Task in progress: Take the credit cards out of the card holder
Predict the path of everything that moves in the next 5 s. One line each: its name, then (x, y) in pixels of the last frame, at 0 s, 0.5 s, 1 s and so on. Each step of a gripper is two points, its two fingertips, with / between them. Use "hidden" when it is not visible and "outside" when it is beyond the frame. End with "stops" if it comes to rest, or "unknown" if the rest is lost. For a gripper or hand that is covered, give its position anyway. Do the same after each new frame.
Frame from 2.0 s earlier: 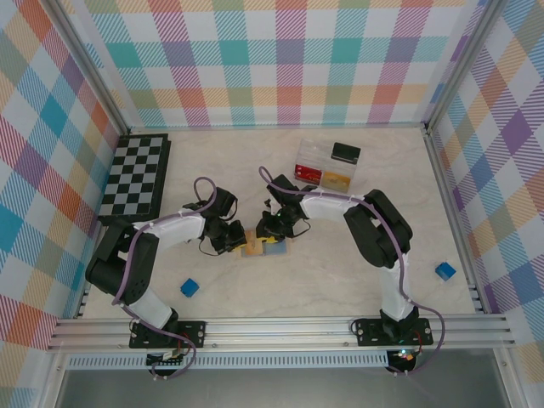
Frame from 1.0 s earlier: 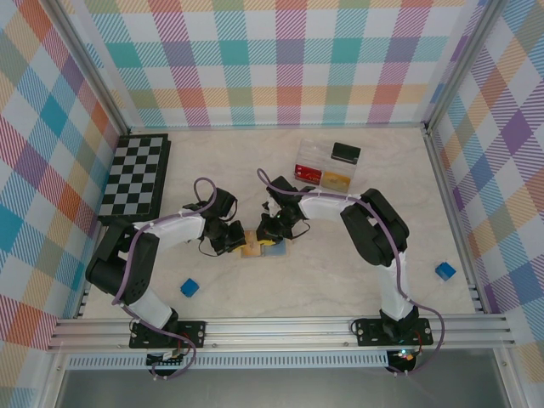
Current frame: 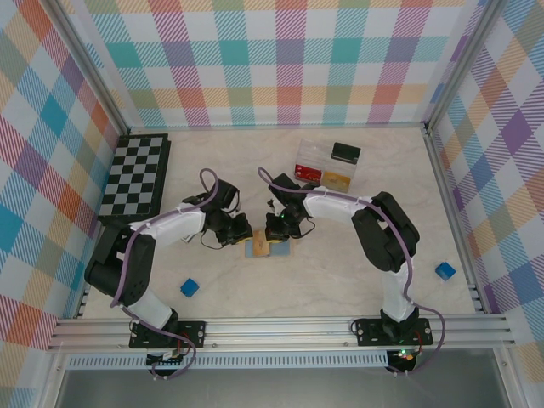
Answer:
orange credit card: (261, 243) (261, 244) (261, 244) (264, 243) (270, 234) (277, 225) (286, 195) (287, 184) (296, 175) (315, 164) (335, 159)
robot's left gripper: (248, 239)/(251, 237) (253, 244)/(253, 244) (253, 244)/(253, 244) (252, 244)/(252, 244) (249, 238)/(253, 236) (248, 226)/(267, 213) (275, 203)/(283, 192) (285, 183)/(285, 183) (280, 189)/(284, 183) (222, 207)/(246, 194) (199, 211)/(227, 201)
robot's right gripper: (269, 241)/(269, 241) (269, 242)/(270, 242) (267, 243)/(269, 244) (272, 240)/(272, 240) (277, 235)/(277, 235) (284, 223)/(284, 223) (294, 194)/(294, 194) (294, 184)/(295, 186) (291, 179)/(291, 179) (317, 162)/(317, 162) (338, 164)/(338, 164)

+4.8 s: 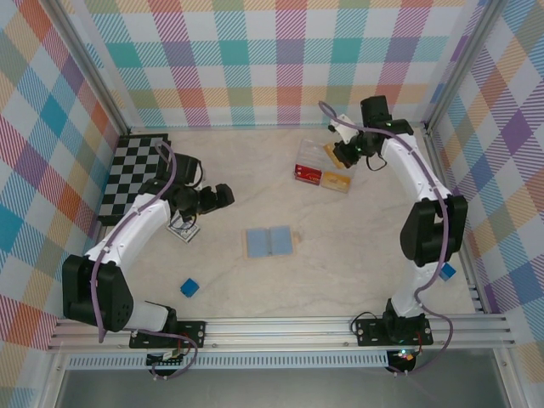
orange credit card: (335, 155) (336, 164) (336, 174) (337, 180) (337, 180) (337, 181) hidden (337, 181) stops
robot's left gripper: (201, 211)/(228, 200) (198, 211)/(225, 202) (197, 213)/(225, 204) (198, 214)/(225, 205) (197, 215)/(225, 206) (209, 227)/(234, 214) (216, 240)/(238, 224) (220, 241)/(237, 227) (232, 241)/(240, 235) (243, 247)/(248, 244) (250, 246)/(251, 245)
robot's right gripper: (335, 154)/(335, 154) (339, 167)/(339, 167) (340, 171)/(340, 171) (338, 175)/(338, 173) (333, 171)/(334, 167) (311, 179)/(317, 174) (275, 226)/(284, 223) (261, 242)/(274, 238) (266, 244)/(278, 240) stops

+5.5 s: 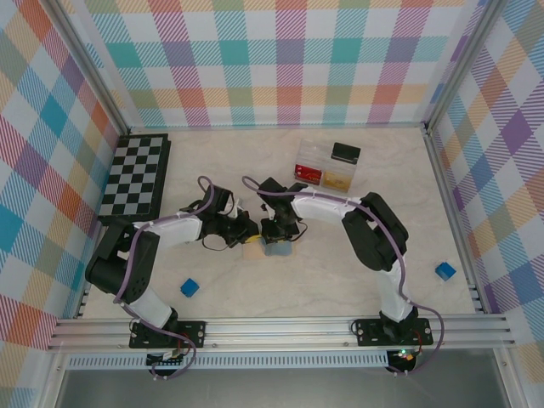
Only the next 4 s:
robot's left gripper: (261, 235)/(261, 235) (257, 235)/(262, 230) (209, 210)/(234, 197) (153, 219)/(184, 204) (149, 224)/(180, 212) (166, 209)/(195, 205) (175, 207)/(203, 205) (172, 202)/(201, 200) (172, 202)/(201, 200)
robot's right gripper: (268, 243)/(275, 242) (269, 237)/(280, 236) (294, 196)/(324, 194) (359, 188)/(393, 194) (371, 208)/(402, 214) (356, 201)/(386, 201) stops

